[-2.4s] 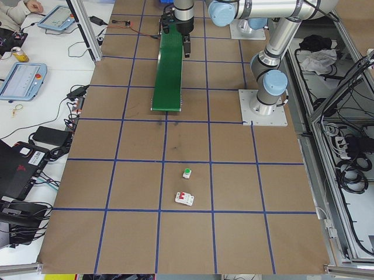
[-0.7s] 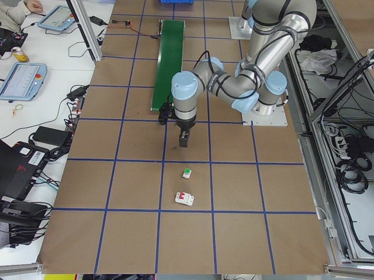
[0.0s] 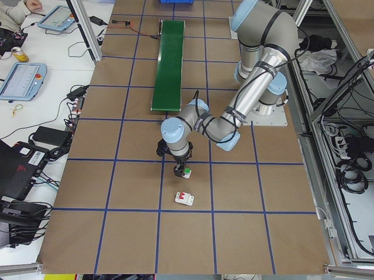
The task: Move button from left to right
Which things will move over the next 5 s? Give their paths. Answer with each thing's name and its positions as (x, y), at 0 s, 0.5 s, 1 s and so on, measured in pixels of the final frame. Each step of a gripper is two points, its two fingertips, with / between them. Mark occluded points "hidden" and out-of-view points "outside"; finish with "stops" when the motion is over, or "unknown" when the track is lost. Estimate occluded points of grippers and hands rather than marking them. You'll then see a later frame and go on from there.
green-capped white push button: (187, 173) (187, 173) (187, 173) (187, 173) (187, 173) (187, 173) (179, 145) (170, 109) (164, 86) (165, 92) (167, 95)
right gripper: (178, 177)/(181, 172) (176, 181)/(179, 176) (176, 183)/(179, 178) (177, 183)/(181, 178) (179, 181)/(184, 177) (181, 180)/(186, 176) (176, 151)/(180, 146) (168, 114)/(171, 110) (163, 90)/(165, 86) (164, 97)/(167, 92) (166, 99)/(168, 94)

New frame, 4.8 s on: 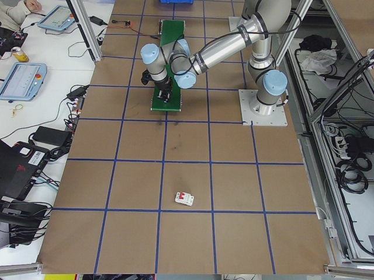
green-capped white push button: (167, 97) (167, 92) (167, 88) (168, 82) (169, 75) (169, 68) (170, 61) (171, 56) (171, 50) hidden hidden
right gripper: (165, 101)/(168, 97) (168, 94)/(170, 89) (172, 86)/(172, 81) (175, 77)/(176, 72) (179, 70)/(179, 66) (179, 71)/(179, 67) (180, 73)/(180, 68) (180, 73)/(180, 69) stops
left gripper: outside outside outside outside outside outside outside outside (172, 24)/(172, 20) (172, 31)/(172, 27) (172, 38)/(172, 34)

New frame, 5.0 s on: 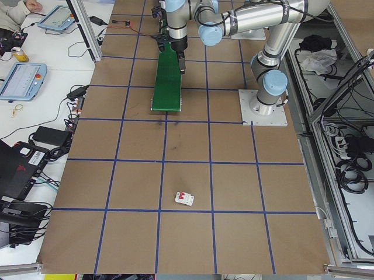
left gripper: (172, 38)/(172, 34) (172, 35)/(172, 31) (172, 31)/(172, 27) outside outside outside outside outside outside outside outside

